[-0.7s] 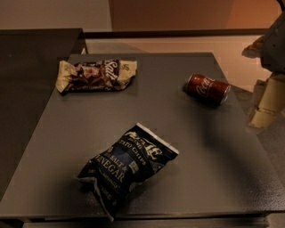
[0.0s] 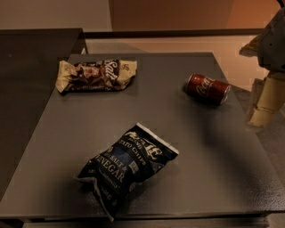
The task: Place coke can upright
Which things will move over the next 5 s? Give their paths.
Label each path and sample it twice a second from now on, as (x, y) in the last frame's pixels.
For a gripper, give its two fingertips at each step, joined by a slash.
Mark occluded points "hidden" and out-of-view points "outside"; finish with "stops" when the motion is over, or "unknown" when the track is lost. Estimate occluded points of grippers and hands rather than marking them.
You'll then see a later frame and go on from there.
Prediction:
red coke can: (208, 90) (208, 90) (208, 90) (208, 90) (208, 90) (208, 90) (208, 88) (208, 86) (205, 77) (201, 67) (199, 62)
robot gripper: (251, 129)/(240, 53) (234, 118)/(230, 61) (217, 107)/(220, 69) (203, 99)/(211, 74) (197, 100)/(206, 75) (190, 100)/(200, 75) (189, 98)/(199, 76) (192, 94)/(200, 77) (189, 85)/(197, 69) (185, 74)/(193, 58) (183, 67)/(189, 51)

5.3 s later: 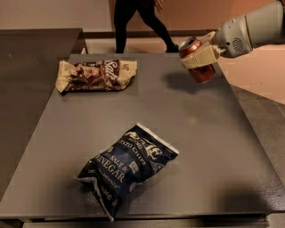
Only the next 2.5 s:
red coke can: (197, 60) (195, 63) (193, 67) (192, 73) (191, 78) (193, 82)
robot gripper: (182, 64)/(187, 48) (181, 65)/(186, 49) (182, 67)/(185, 53) (181, 71)/(185, 58) (181, 76)/(186, 63) (186, 88)/(192, 60)

